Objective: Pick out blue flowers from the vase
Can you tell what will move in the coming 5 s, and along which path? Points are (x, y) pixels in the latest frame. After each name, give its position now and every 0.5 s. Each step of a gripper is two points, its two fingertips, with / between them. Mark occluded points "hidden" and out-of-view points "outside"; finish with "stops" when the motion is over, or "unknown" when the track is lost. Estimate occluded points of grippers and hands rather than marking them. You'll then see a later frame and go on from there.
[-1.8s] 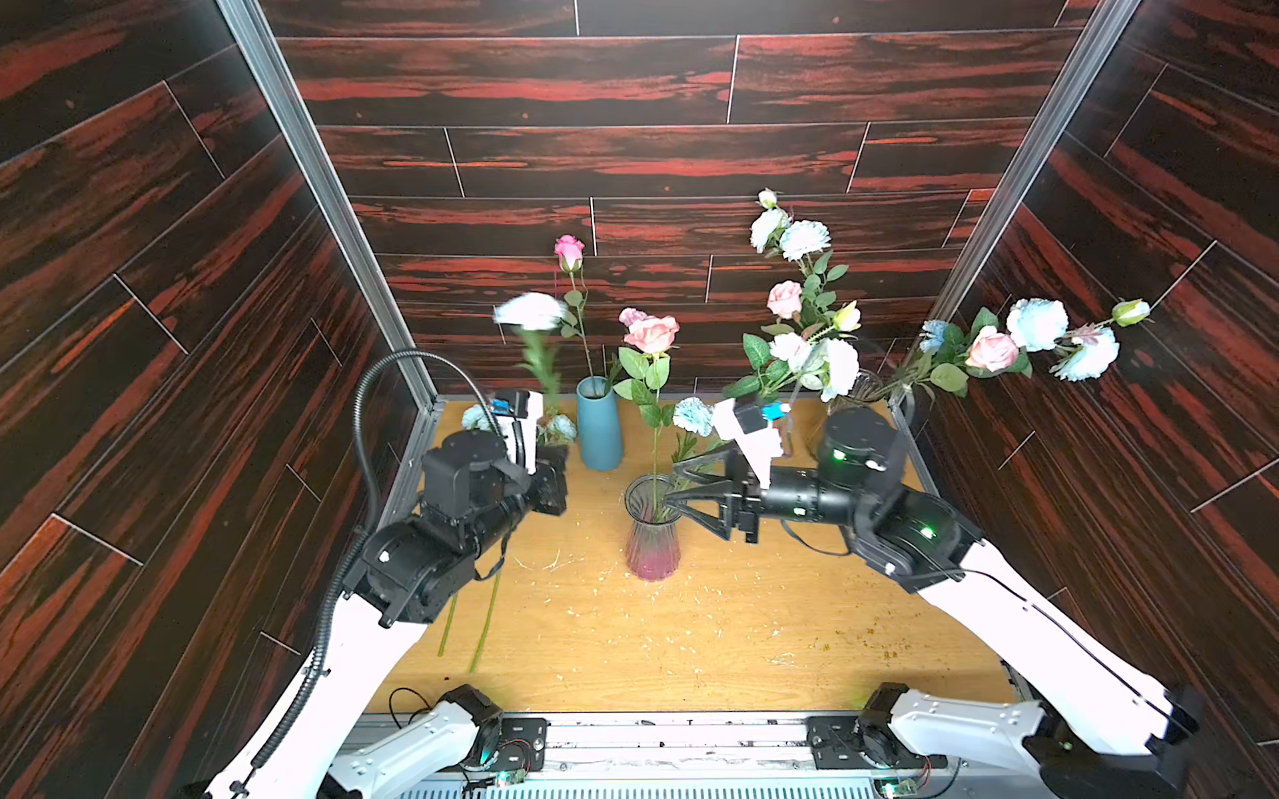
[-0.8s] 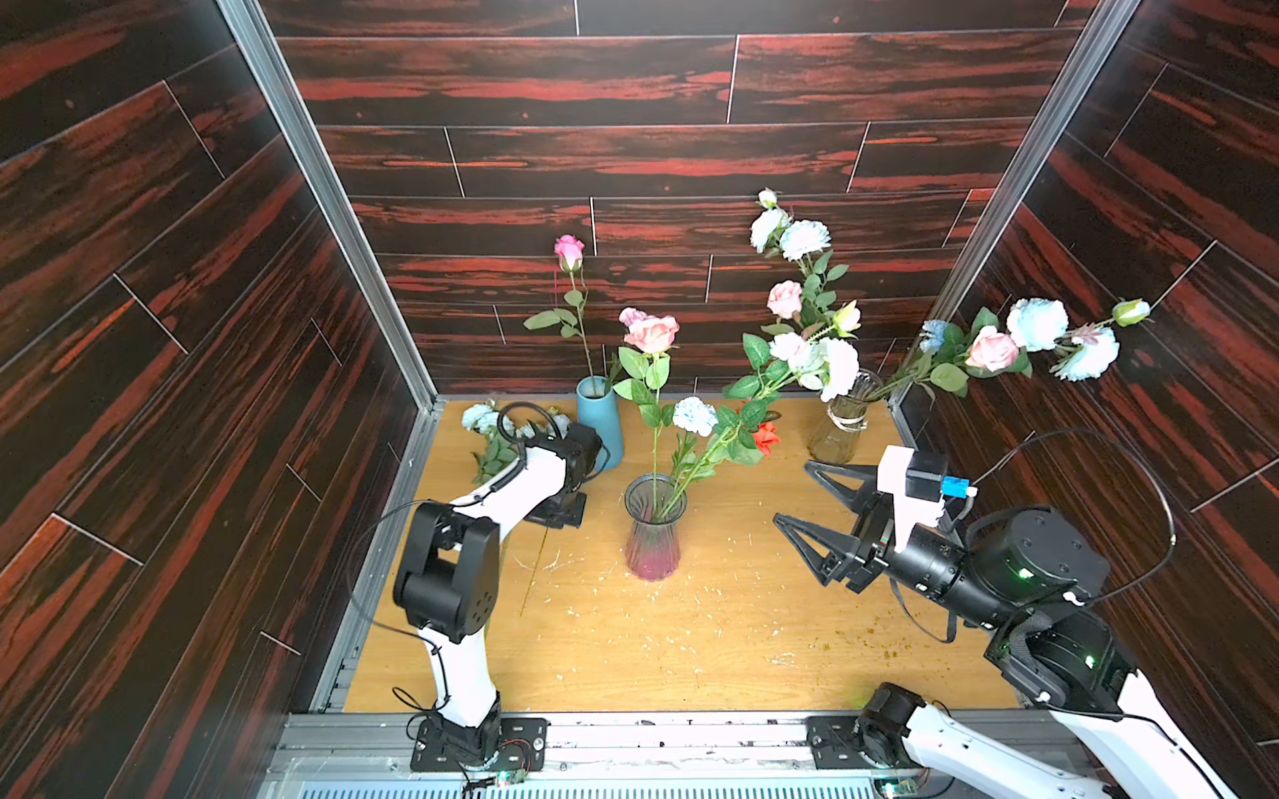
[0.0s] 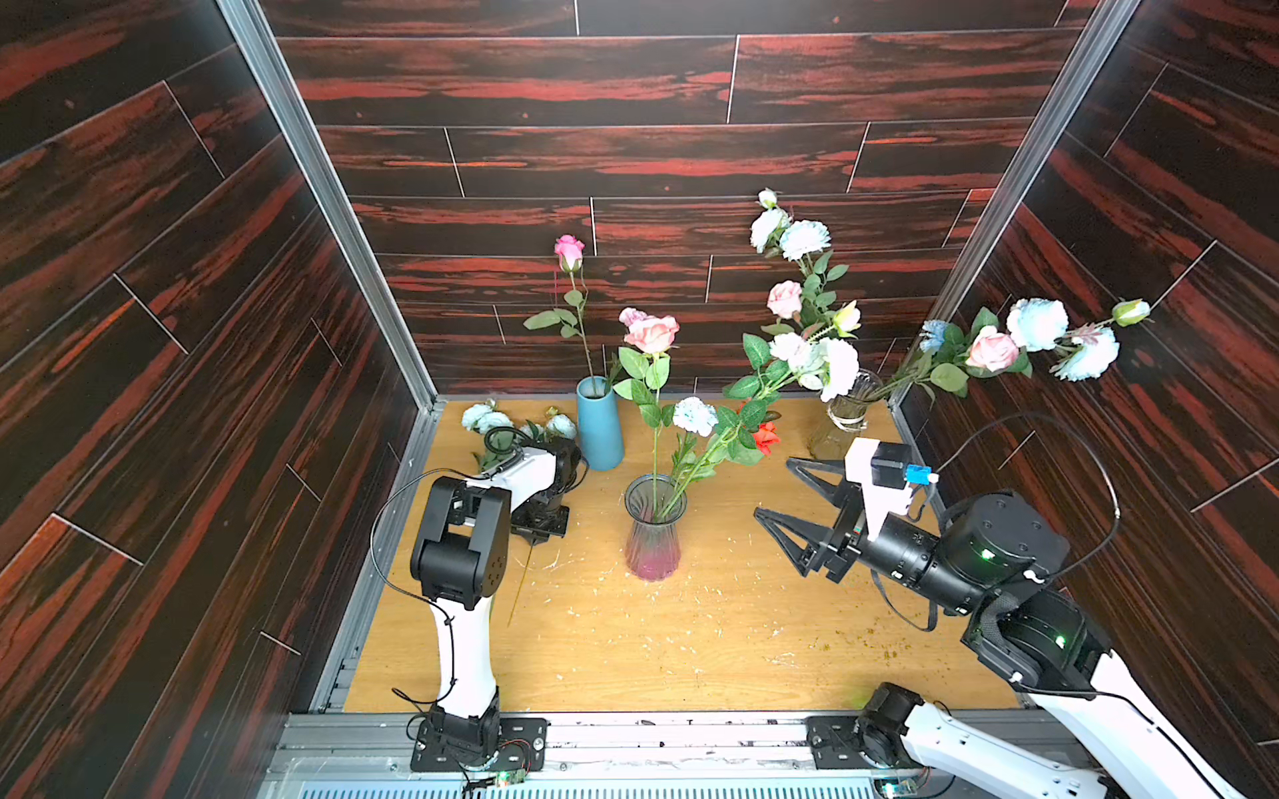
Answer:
long pale blue flower spray: (773, 400) (773, 400) (773, 400) (773, 400) (773, 400) (775, 402) (781, 408) (787, 416) (785, 435) stops
robot's left gripper: (532, 544)/(534, 545) (518, 527)/(538, 530) (559, 469)/(586, 466) (629, 456)/(652, 462) (657, 481)/(672, 487) (656, 483)/(671, 488) (663, 486)/(671, 489) (668, 486)/(670, 486) (655, 488)/(663, 491) stops
robot's right gripper: (754, 511)/(783, 464) (747, 503)/(779, 459) (710, 492)/(733, 467) (720, 511)/(743, 499) (758, 517)/(782, 512) stops

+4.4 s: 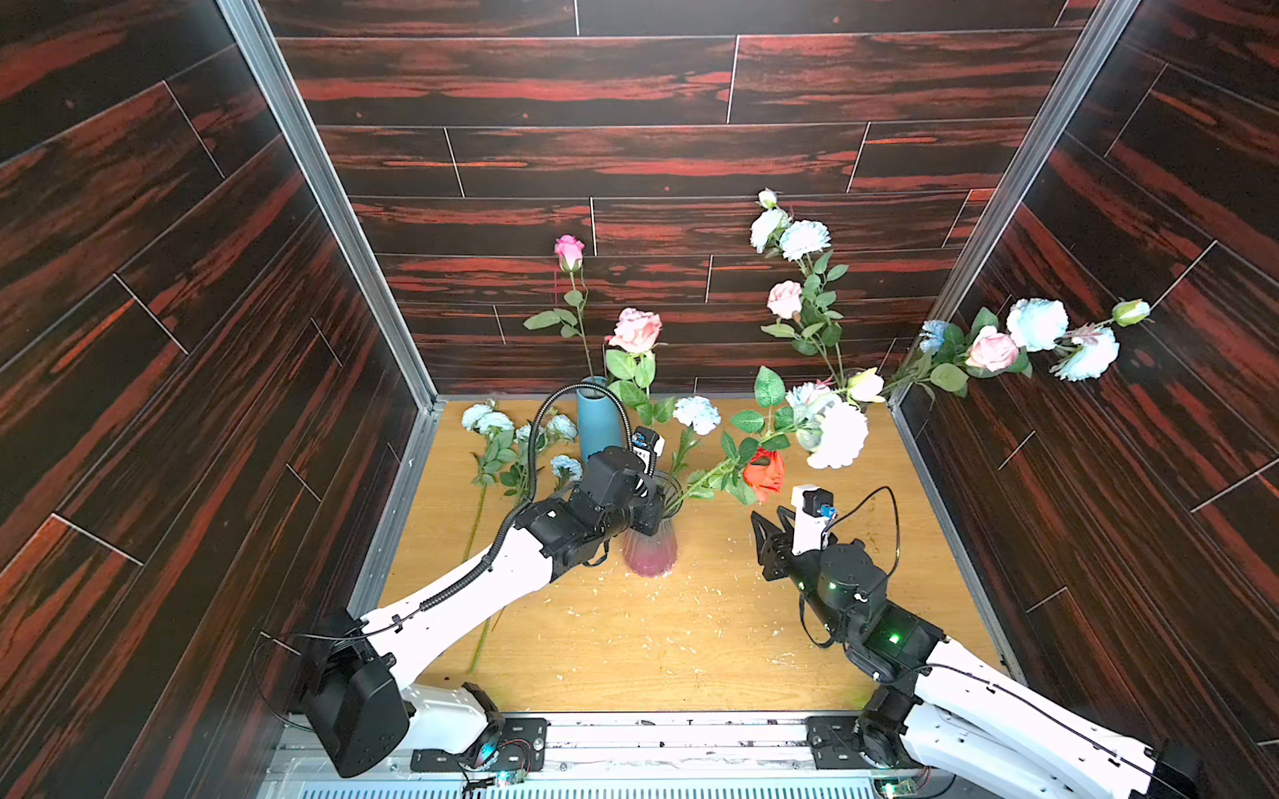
pale blue carnation: (675, 465) (673, 464) (671, 463) (671, 459) (665, 443) (646, 417) (572, 384) (541, 389) (578, 444) (572, 486) (570, 513)
long pale blue flower spray: (781, 441) (784, 438) (785, 432) (785, 413) stops
robot's left gripper: (654, 488)/(663, 492) (657, 487)/(669, 492) (656, 479)/(670, 485) (668, 481)/(668, 482) (667, 471)/(668, 472) (650, 447)/(651, 448) (603, 406)/(604, 406) (548, 417)/(549, 417) (562, 456)/(563, 457) (568, 492)/(568, 492) (565, 524)/(566, 524)

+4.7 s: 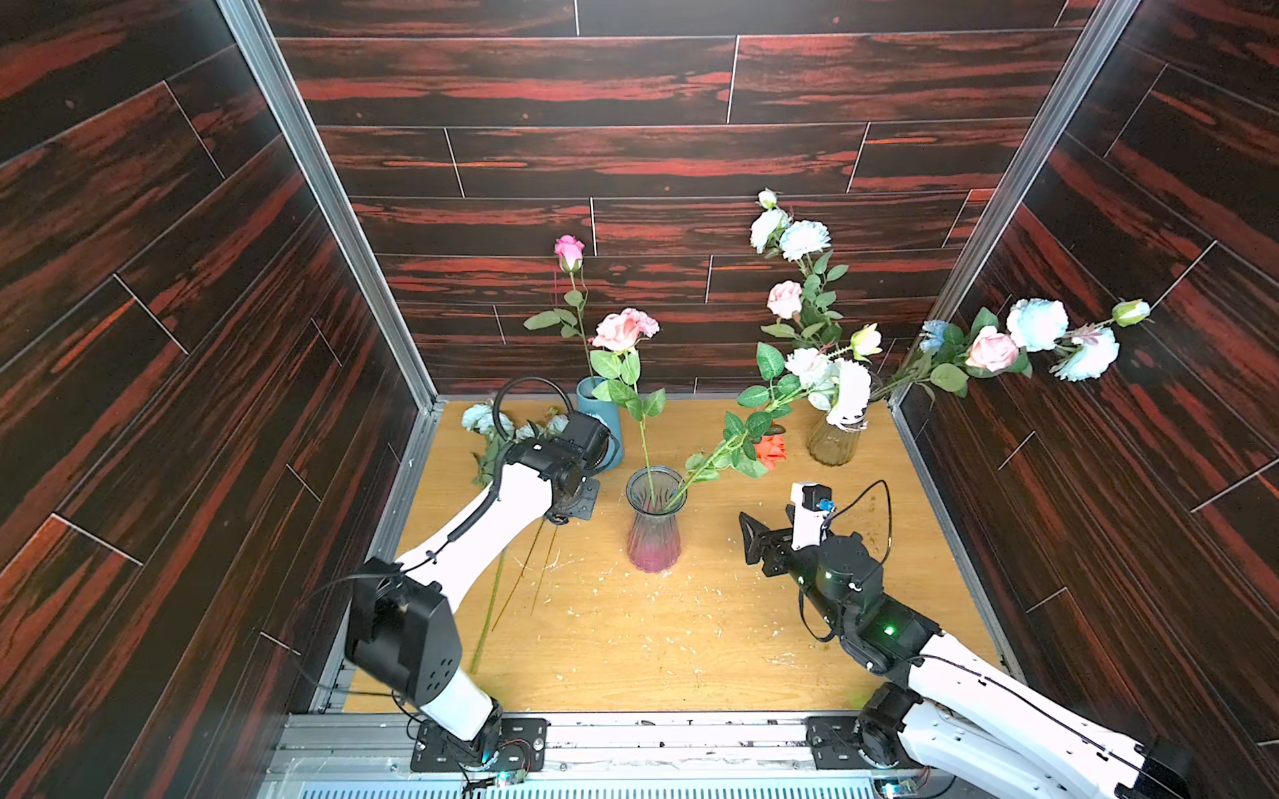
pale blue carnation: (570, 503) (570, 519) (571, 535) stops
long pale blue flower spray: (785, 413) (785, 413) (785, 413) (785, 413) (785, 413) (785, 413) (785, 413) (785, 413) (785, 413) (772, 398) (758, 381)
peach pink rose: (627, 400) (627, 400) (627, 400) (627, 400) (627, 400) (627, 400) (627, 400) (627, 400) (627, 400) (617, 414) (607, 427)
robot's left gripper: (566, 502)/(567, 502) (567, 532)/(568, 532) (567, 542)/(567, 542) (562, 539)/(564, 540) (549, 504)/(574, 509) (586, 472)/(611, 472) (651, 479)/(676, 491) (690, 469)/(711, 482) (699, 463)/(716, 475) stops

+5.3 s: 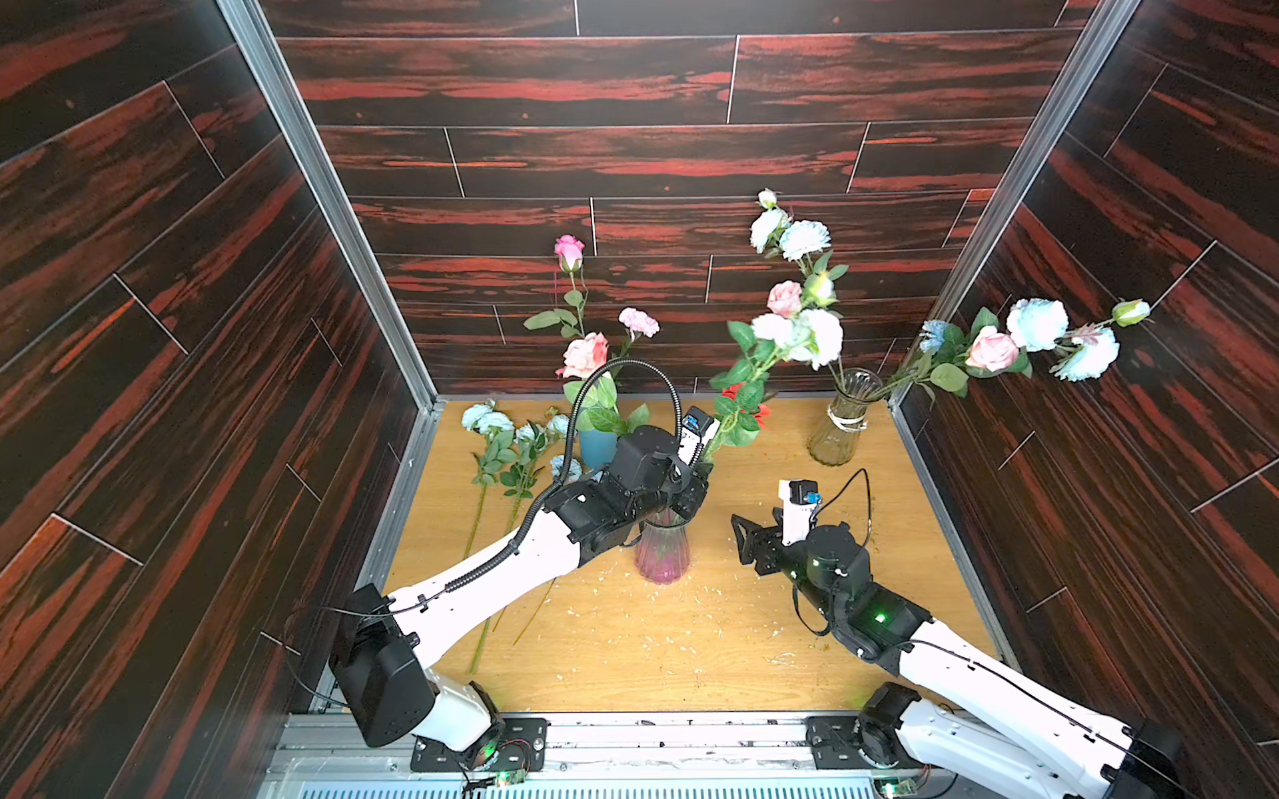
long pale blue flower spray: (761, 380) (747, 370) (745, 368) (745, 368) (749, 370) (737, 333) (708, 269) (677, 225) (675, 220) (698, 257) (803, 325)
robot's left gripper: (703, 462)/(712, 469) (694, 458)/(709, 468) (689, 449)/(707, 460) (694, 446)/(705, 453) (700, 450)/(702, 451) (694, 431)/(697, 433) (694, 397)/(697, 399) (693, 396)/(695, 398) (697, 389)/(699, 391) (693, 395)/(718, 413) (638, 427)/(680, 446)
robot's right gripper: (733, 518)/(772, 512) (733, 518)/(771, 512) (732, 518)/(771, 512) (731, 519)/(770, 512) (731, 519)/(770, 512) (720, 513)/(757, 503) (706, 468)/(730, 443) (673, 452)/(690, 427) (681, 428)/(687, 416) (703, 437)/(704, 436) (795, 464)/(798, 463)

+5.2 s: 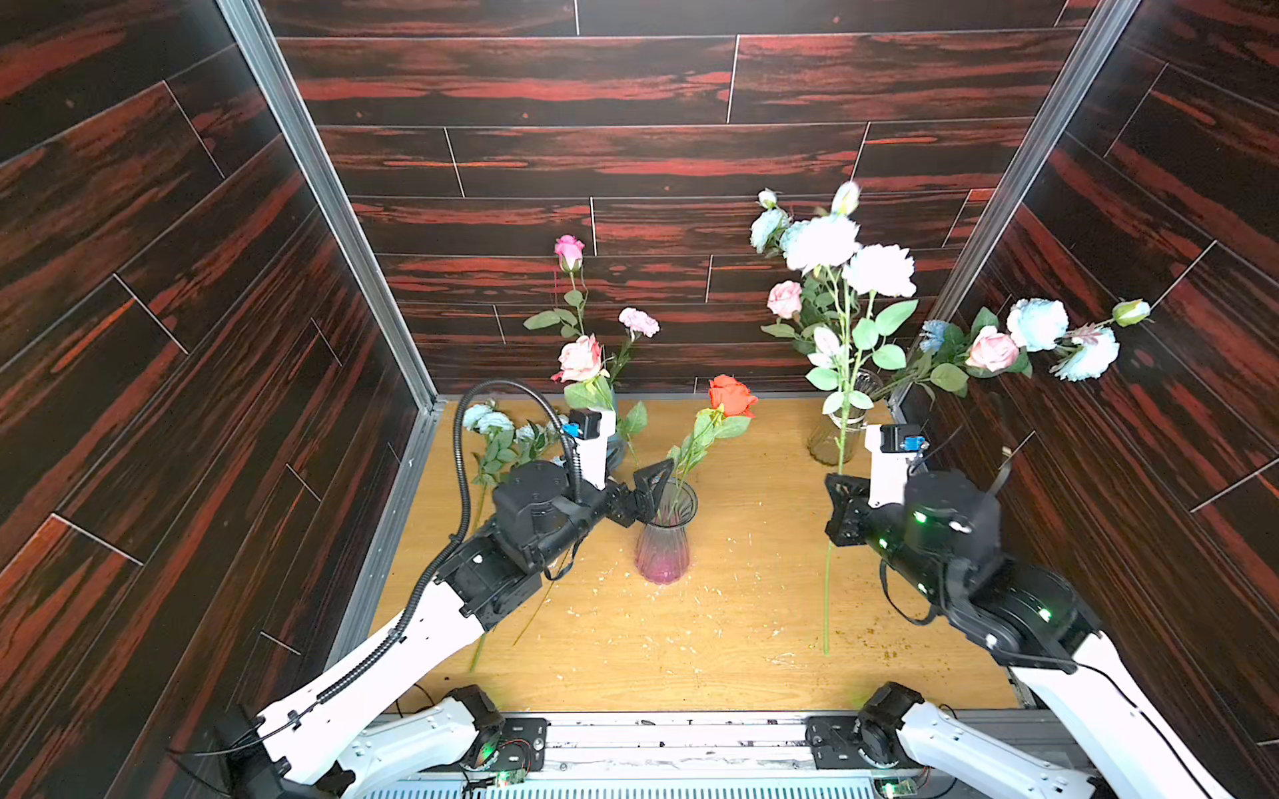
long pale blue flower spray: (845, 352) (824, 418) (806, 464) (794, 481) (781, 497) (773, 507) stops
purple glass vase: (664, 531) (664, 531) (664, 531) (664, 531) (664, 531) (664, 531) (664, 531) (664, 531) (664, 524) (664, 507) (665, 437)
peach pink rose: (610, 423) (610, 423) (610, 423) (610, 423) (610, 423) (610, 423) (641, 416) (677, 405) (688, 414) (755, 439) (749, 390)
red rose: (707, 443) (707, 443) (707, 443) (707, 443) (707, 443) (707, 443) (708, 443) (709, 443) (717, 459) (741, 497) (733, 419)
robot's left gripper: (625, 444)/(671, 462) (576, 460)/(628, 473) (574, 460)/(626, 470) (577, 462)/(627, 471) (572, 465)/(624, 474) (595, 474)/(646, 485) (619, 484)/(660, 488) (637, 495)/(655, 497) (648, 511)/(654, 512) (649, 484)/(654, 484) (649, 417)/(653, 416)
robot's right gripper: (826, 478)/(828, 478) (811, 505)/(814, 506) (788, 528)/(790, 528) (777, 537)/(779, 537) (771, 539)/(791, 542) (766, 495)/(802, 500) stops

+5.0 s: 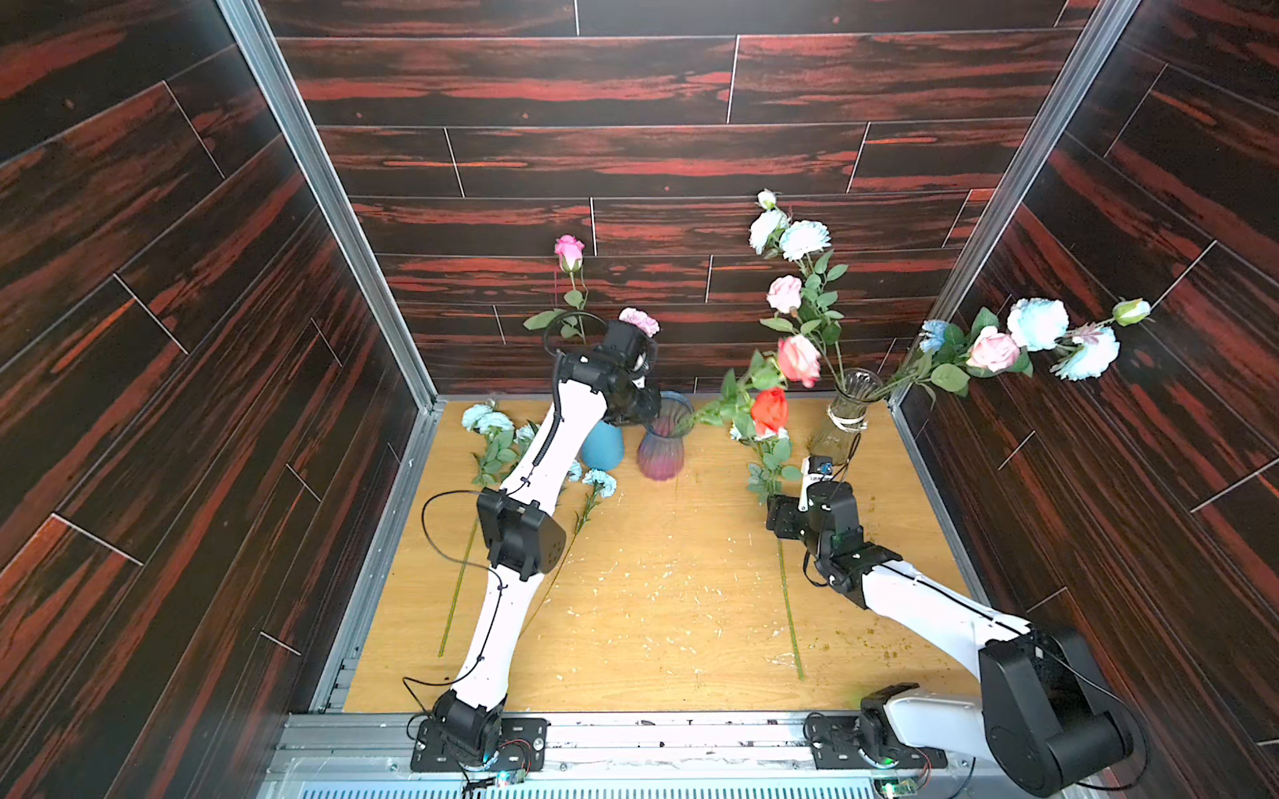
purple glass vase: (665, 437) (642, 427) stops
peach pink rose: (749, 390) (709, 366) (712, 356) (707, 340) stops
red rose: (733, 419) (701, 400) (698, 390) stops
robot's left gripper: (649, 417)/(653, 416) (626, 408)/(630, 407) (628, 398)/(642, 393) (621, 388)/(651, 382) (630, 393)/(671, 400) (594, 475)/(635, 481) (588, 480)/(631, 486) stops
robot's right gripper: (769, 498)/(804, 502) (767, 500)/(802, 504) (767, 500)/(802, 503) (766, 500)/(801, 503) (766, 500)/(801, 503) (765, 497)/(796, 499) (780, 429)/(818, 428) (836, 396)/(875, 399) (831, 382)/(865, 384) (832, 392)/(861, 392) (837, 394)/(856, 393)

